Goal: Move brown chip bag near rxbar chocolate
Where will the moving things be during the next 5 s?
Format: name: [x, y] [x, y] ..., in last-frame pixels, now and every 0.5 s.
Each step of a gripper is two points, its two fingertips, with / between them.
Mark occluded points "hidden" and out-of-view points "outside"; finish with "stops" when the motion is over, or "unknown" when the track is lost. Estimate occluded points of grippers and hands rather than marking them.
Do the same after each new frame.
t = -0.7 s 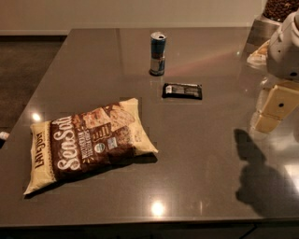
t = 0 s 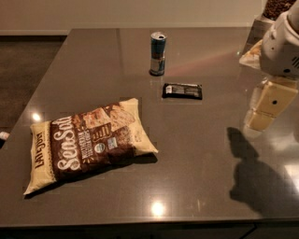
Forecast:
brown chip bag: [88, 143] [88, 143] [88, 143] [88, 143] [88, 143] [88, 143] [88, 142] [89, 142] [95, 133] [102, 120] [106, 107]
robot gripper: [250, 135]/[242, 66] [216, 137]/[208, 71] [183, 140]/[175, 76] [146, 146]/[143, 86] [129, 148]/[128, 90] [118, 149]/[119, 97] [116, 146]/[117, 108] [114, 143]/[115, 119] [120, 130]/[120, 117] [125, 113]/[125, 107] [124, 99]/[125, 94]

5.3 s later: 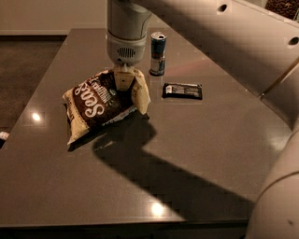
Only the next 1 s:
brown chip bag: [106, 100] [113, 97] [121, 97]
robot gripper: [122, 93]/[123, 88] [129, 92]/[130, 83] [139, 96]/[138, 78]

